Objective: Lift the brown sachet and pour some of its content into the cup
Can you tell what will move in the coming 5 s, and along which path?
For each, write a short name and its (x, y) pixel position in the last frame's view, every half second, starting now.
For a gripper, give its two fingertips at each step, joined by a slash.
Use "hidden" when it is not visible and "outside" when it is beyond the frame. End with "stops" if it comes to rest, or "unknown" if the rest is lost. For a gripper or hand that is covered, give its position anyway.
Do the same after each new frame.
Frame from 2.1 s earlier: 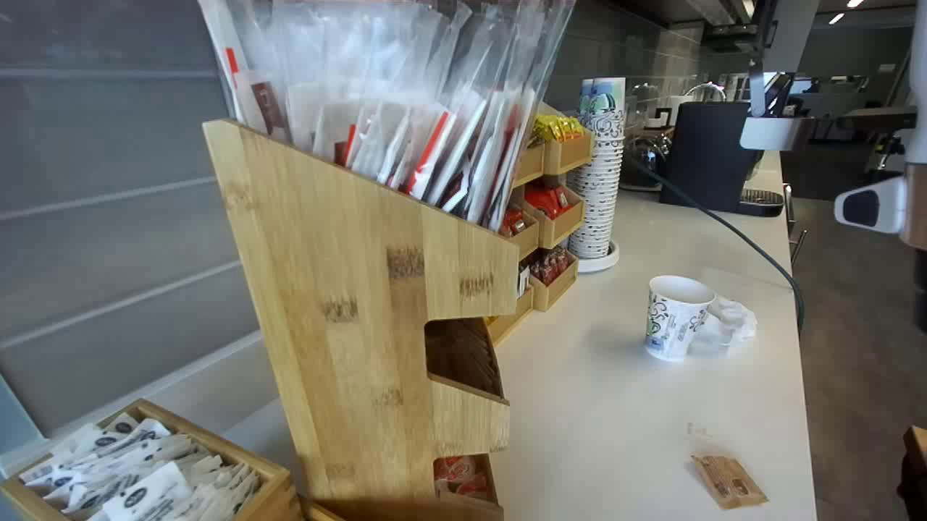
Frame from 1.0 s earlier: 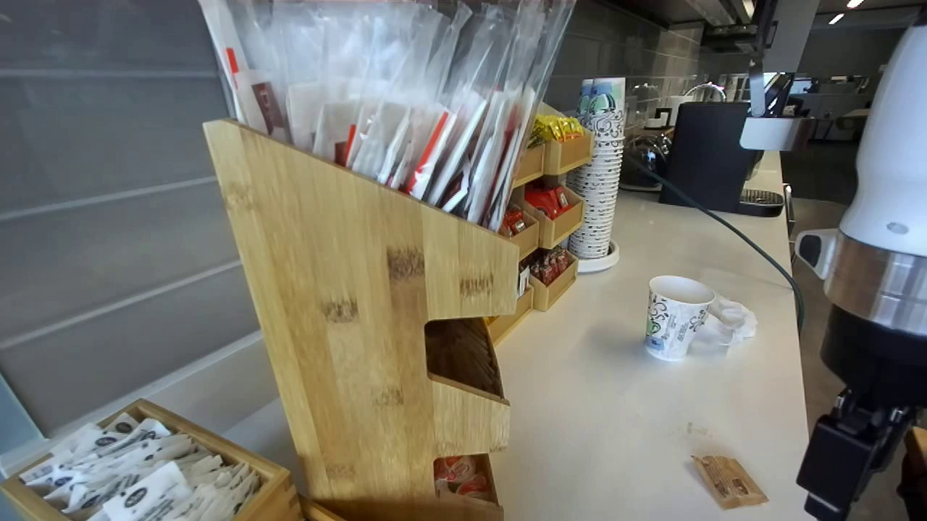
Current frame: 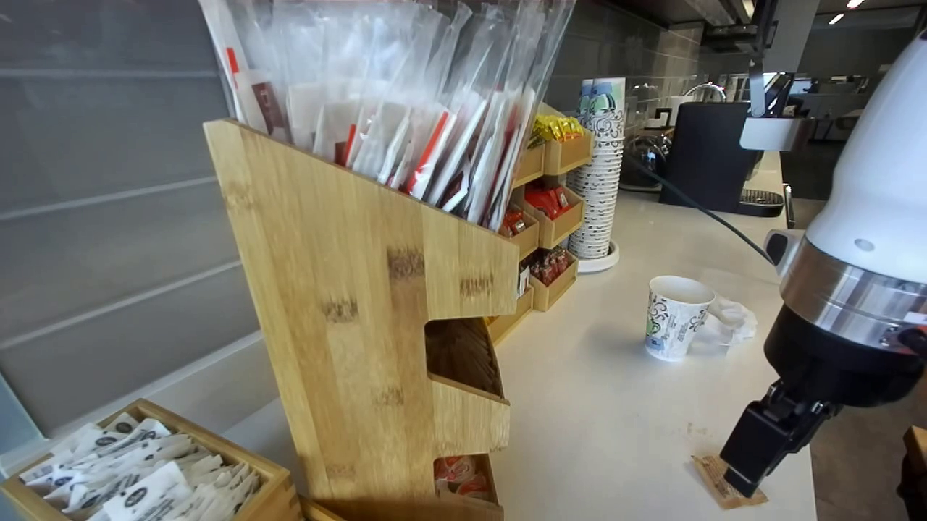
gripper: (790, 437)/(738, 481) (767, 444)/(713, 483) (757, 451)/(709, 492) (736, 441)/(727, 507) (720, 444)/outside (713, 460)/outside (707, 462)/outside (683, 449)/(777, 511) (679, 454)/(777, 507) (678, 455)/(778, 496) (676, 456)/(765, 488)

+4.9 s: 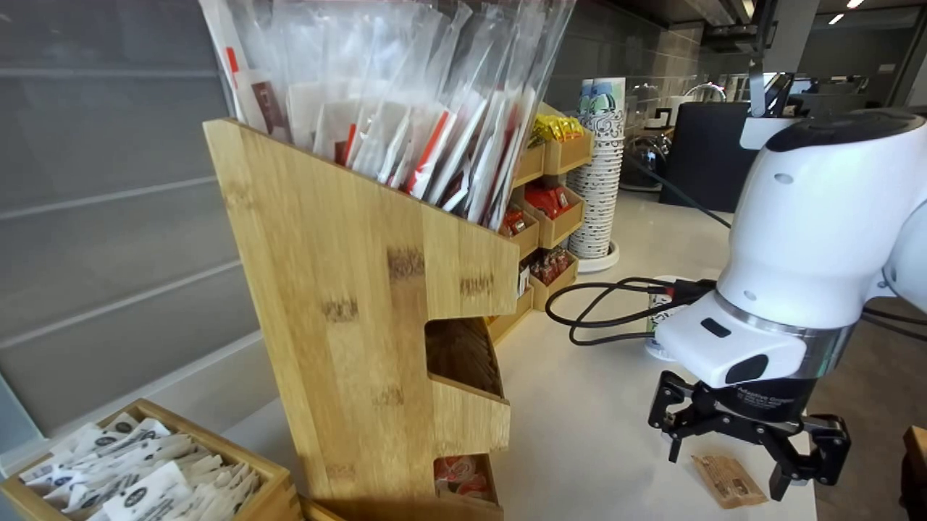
brown sachet: (729, 480) (728, 481) (726, 482) (732, 483) (742, 485) (753, 487) (755, 488) (752, 487) (739, 483) (730, 469) (712, 399)
gripper: (677, 455)/(769, 488) (692, 470)/(739, 485) (715, 480)/(716, 480) (709, 479)/(723, 483) (683, 467)/(747, 484) (666, 445)/(759, 470) (680, 457)/(771, 475) (697, 470)/(757, 480) (719, 477)/(730, 478) (719, 469)/(721, 469) (698, 398)/(700, 399)

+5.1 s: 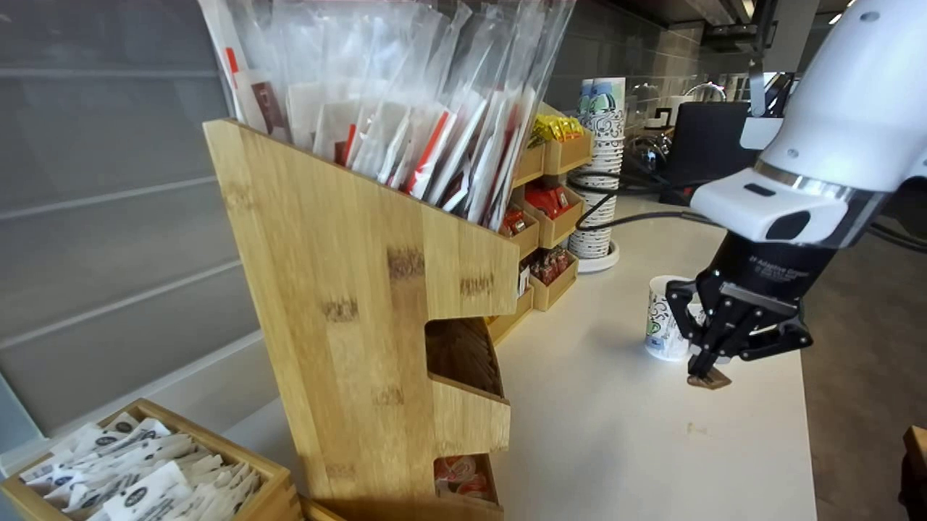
brown sachet: (707, 376) (704, 298) (691, 241) (668, 228) (655, 237) (656, 250) (658, 260) (659, 266) (660, 270) (662, 278) (662, 279)
gripper: (695, 371)/(696, 372) (704, 276)/(705, 277) (693, 236)/(694, 237) (671, 227)/(671, 228) (655, 237)/(655, 237) (658, 251)/(659, 252) (659, 265)/(660, 265) (660, 268)/(660, 268) (660, 271)/(661, 272) (660, 282)/(661, 283) (661, 283)/(662, 283)

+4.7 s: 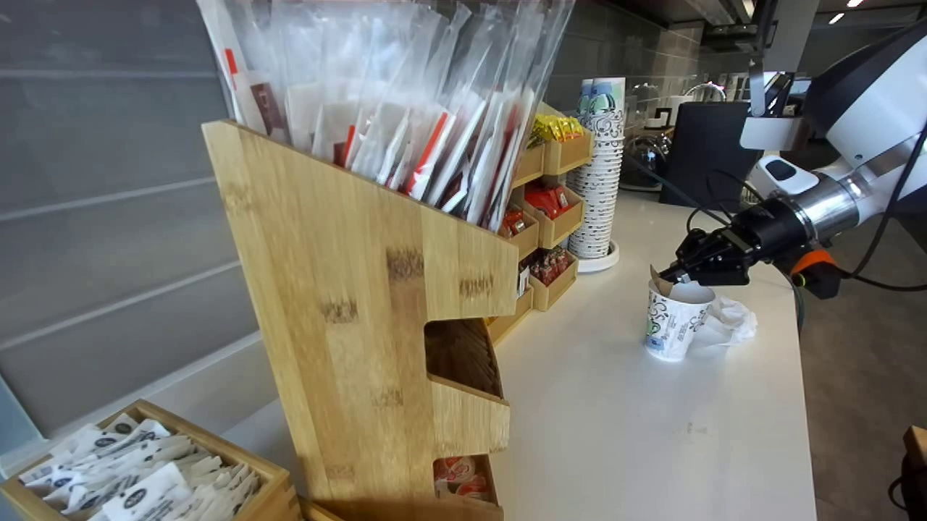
brown sachet: (662, 281) (662, 277) (663, 266) (669, 260) (690, 254) (710, 244) (709, 242) (700, 241) (693, 249) stops
gripper: (661, 285)/(662, 286) (661, 281)/(662, 282) (663, 269)/(664, 269) (668, 263)/(669, 264) (688, 257)/(688, 257) (709, 248)/(710, 249) (709, 245)/(710, 246) (698, 242)/(698, 242) (693, 259)/(693, 260) stops

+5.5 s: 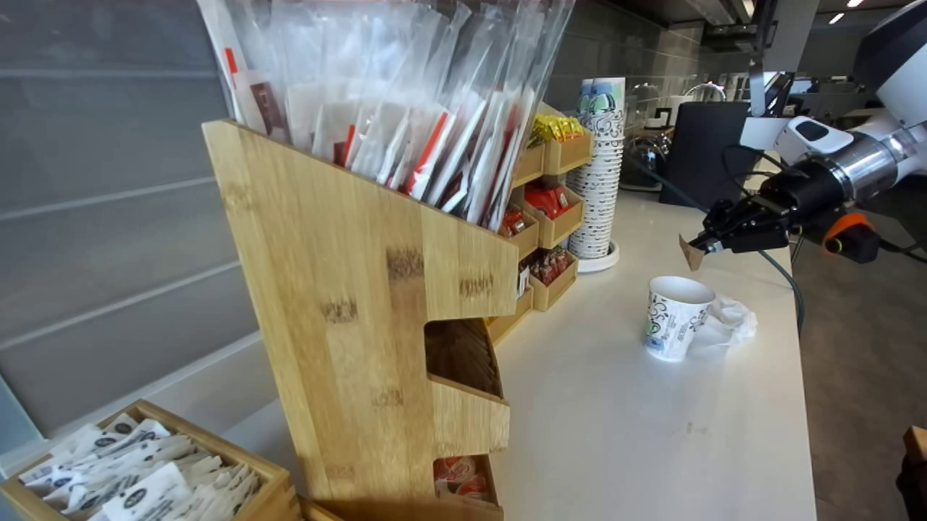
brown sachet: (691, 253) (688, 256) (687, 258) (684, 258) (682, 259) (698, 266) (731, 311) (749, 382) (747, 444) (720, 452) (707, 474)
gripper: (690, 257)/(692, 258) (687, 256)/(693, 261) (690, 258)/(690, 258) (688, 258)/(689, 258) (687, 260)/(687, 260) (700, 262)/(701, 263) (735, 304)/(736, 304) (751, 373)/(752, 373) (751, 437)/(752, 438) (714, 429)/(715, 429) (705, 460)/(705, 461)

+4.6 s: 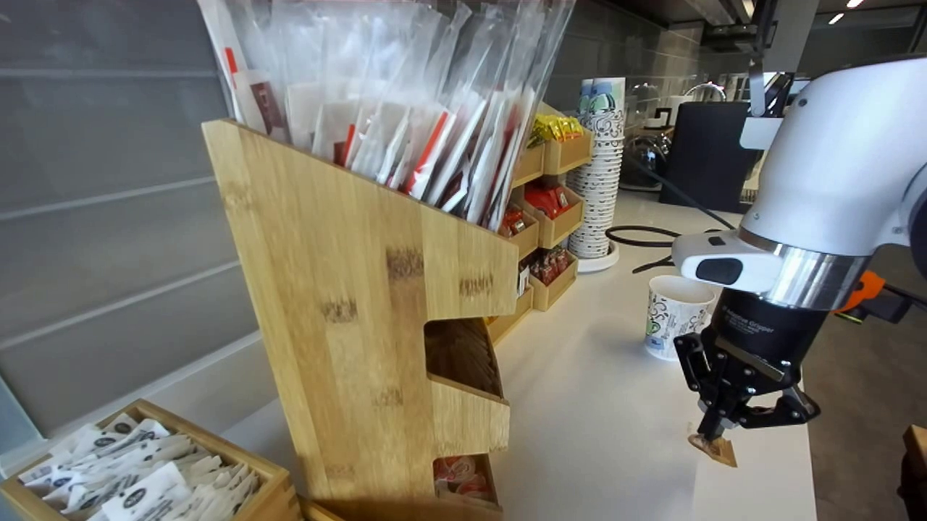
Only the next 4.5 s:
brown sachet: (713, 450) (706, 480) (677, 466) (678, 474) (690, 492) (697, 501) stops
gripper: (711, 433)/(711, 433) (700, 462)/(704, 465) (671, 448)/(717, 483) (659, 451)/(747, 514) (661, 479)/outside (647, 475)/outside (644, 442)/(722, 508) (687, 380)/(762, 449) (746, 318)/(820, 385) (768, 281)/(835, 346)

